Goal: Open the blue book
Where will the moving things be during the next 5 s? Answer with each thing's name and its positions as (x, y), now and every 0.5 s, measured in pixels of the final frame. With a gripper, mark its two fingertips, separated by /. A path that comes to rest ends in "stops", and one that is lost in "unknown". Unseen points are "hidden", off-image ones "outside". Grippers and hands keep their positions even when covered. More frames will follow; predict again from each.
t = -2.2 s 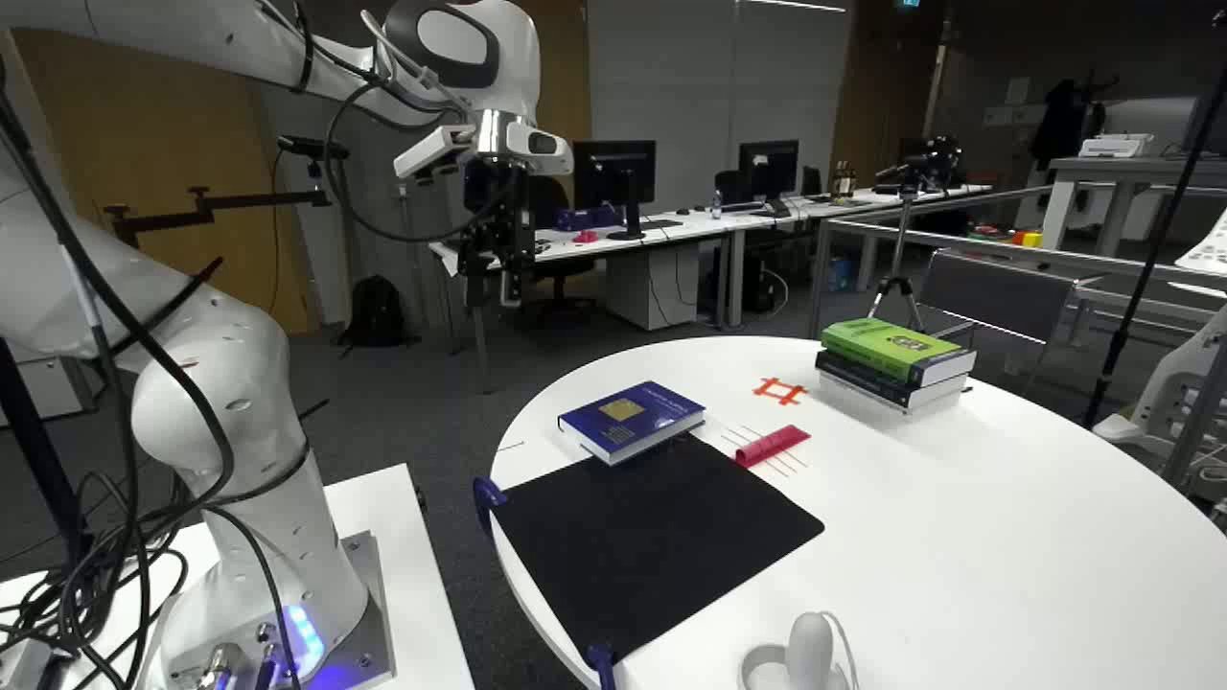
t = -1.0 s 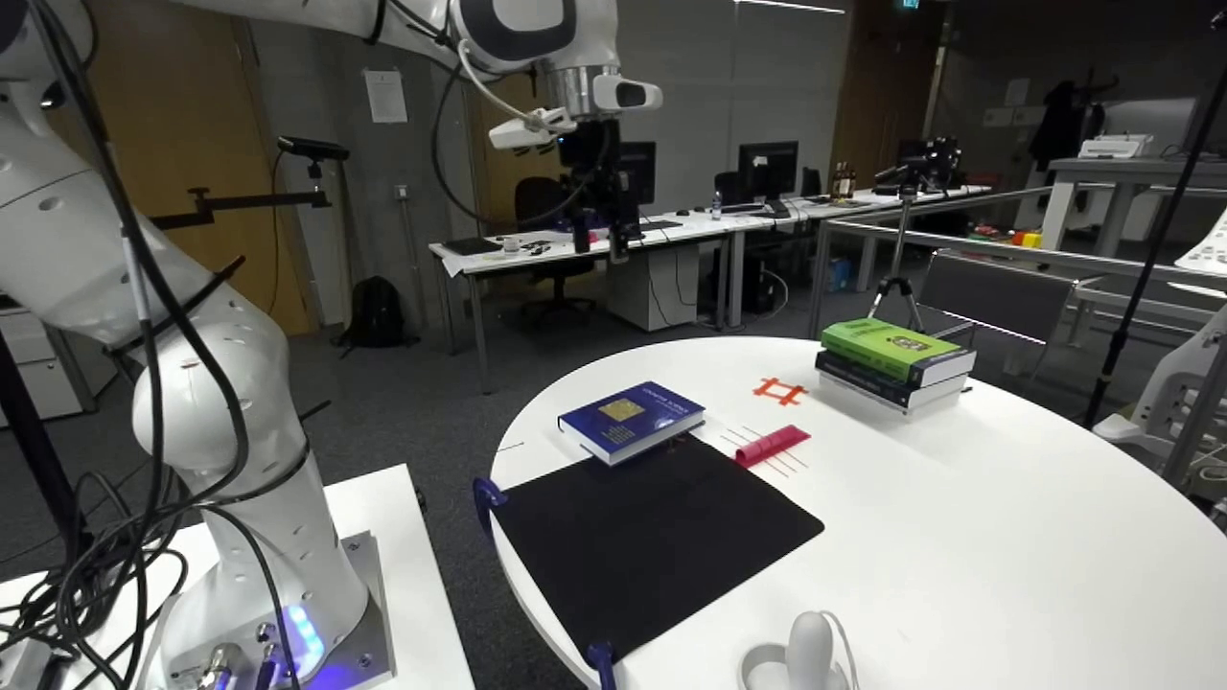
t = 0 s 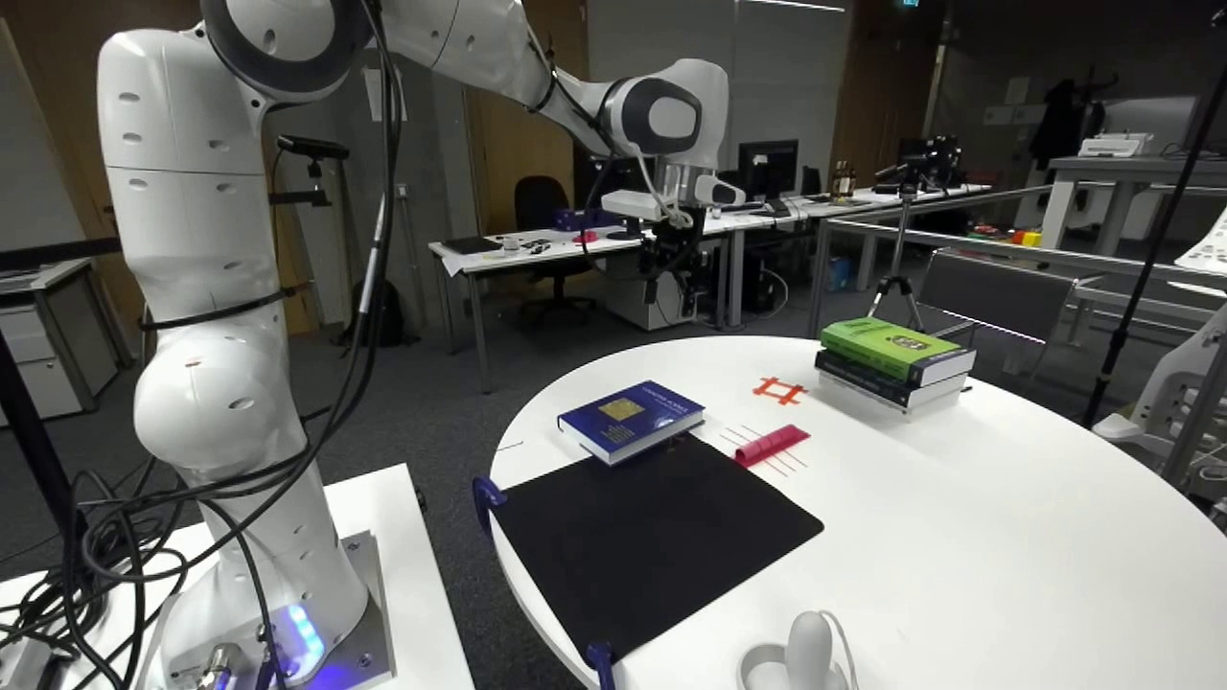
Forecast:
gripper: (686, 320)/(652, 306) (698, 318)/(665, 300) (696, 374)/(667, 349) (687, 409)/(659, 382) (674, 436)/(648, 407) (670, 430)/(642, 401) (670, 428)/(643, 399) (700, 412)/(672, 386) (693, 417)/(665, 390) (681, 427)/(654, 400) (668, 436)/(642, 408)

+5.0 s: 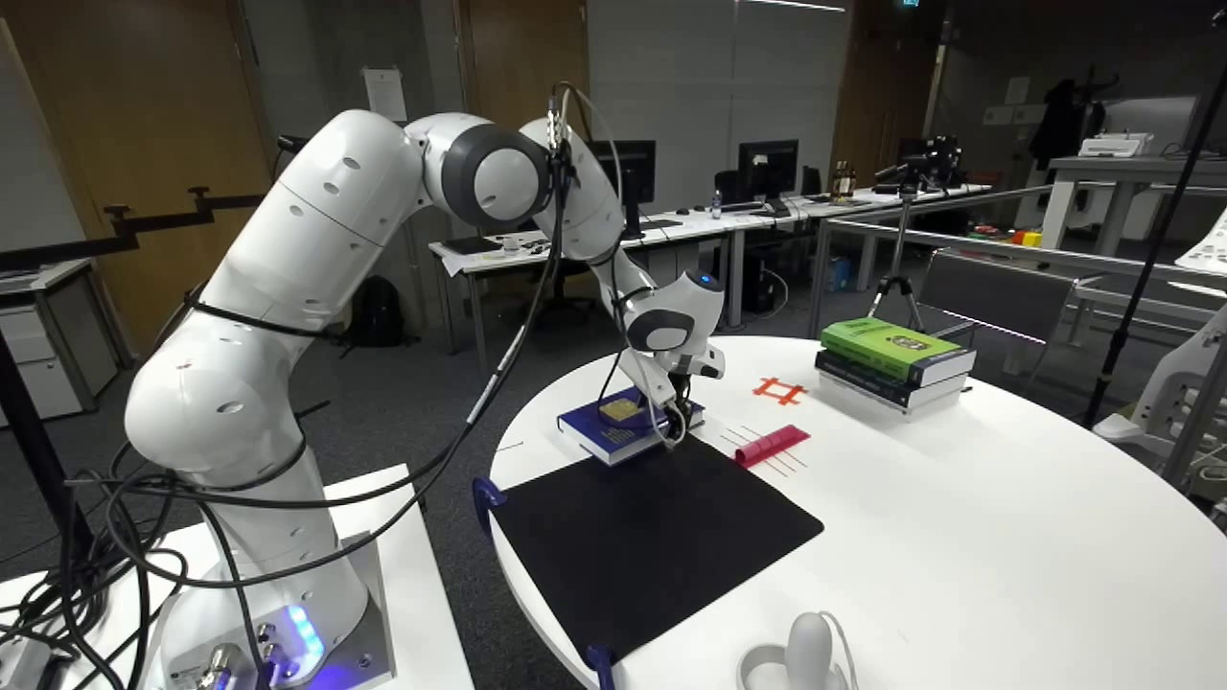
blue book: (631, 422) (631, 422) (631, 422) (627, 419) (624, 412) (623, 406) (621, 402) (620, 398) (617, 395) stops
gripper: (668, 436)/(642, 408) (664, 435)/(638, 408) (663, 431)/(636, 404) (662, 412)/(633, 388) (657, 375)/(625, 354) (648, 355)/(615, 338) (635, 360)/(603, 342) (619, 362)/(587, 345) (598, 351)/(564, 338) (583, 350)/(548, 339) (568, 341)/(532, 333)

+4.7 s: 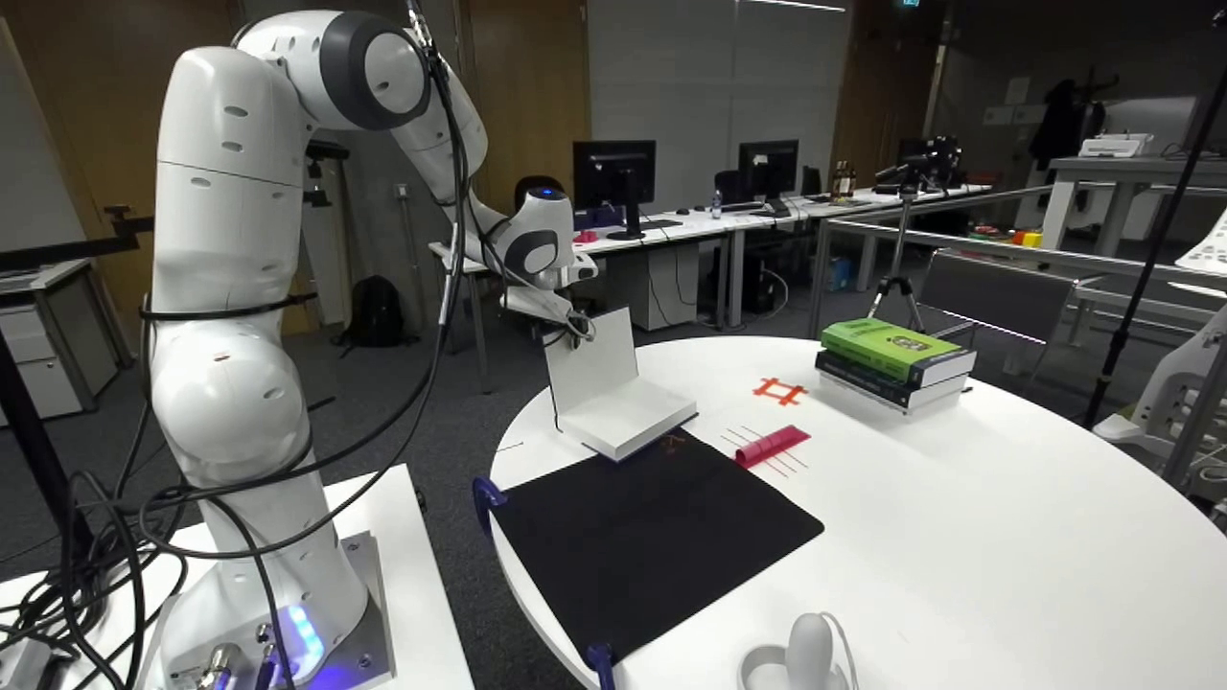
gripper: (575, 347)/(540, 337) (564, 340)/(528, 333) (558, 345)/(522, 341) (551, 353)/(515, 353) (544, 351)/(508, 352) (545, 354)/(510, 355) (549, 365)/(515, 366) (545, 372)/(512, 374) (543, 380)/(509, 382) (544, 391)/(511, 393) (547, 395)/(513, 397)

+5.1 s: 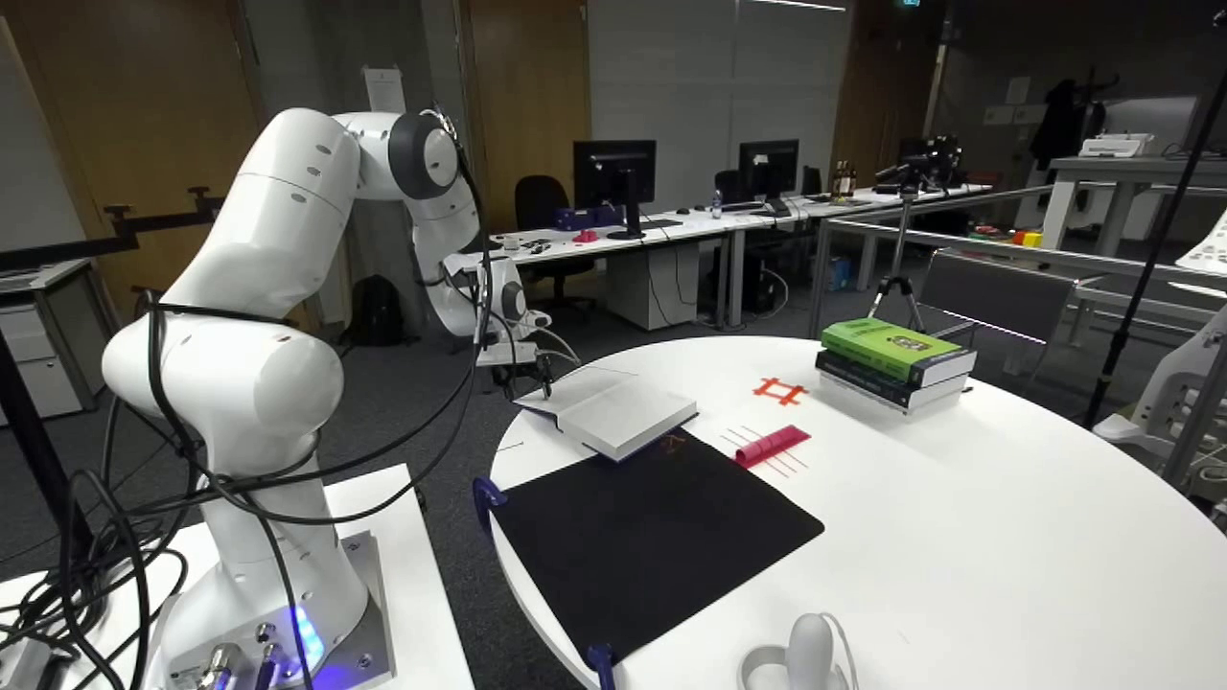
gripper: (547, 395)/(513, 397) (547, 391)/(514, 394) (548, 370)/(517, 374) (548, 351)/(519, 354) (557, 332)/(530, 335) (574, 319)/(547, 321) (587, 314)/(558, 315) (599, 312)/(568, 310) (603, 309)/(568, 305) stops

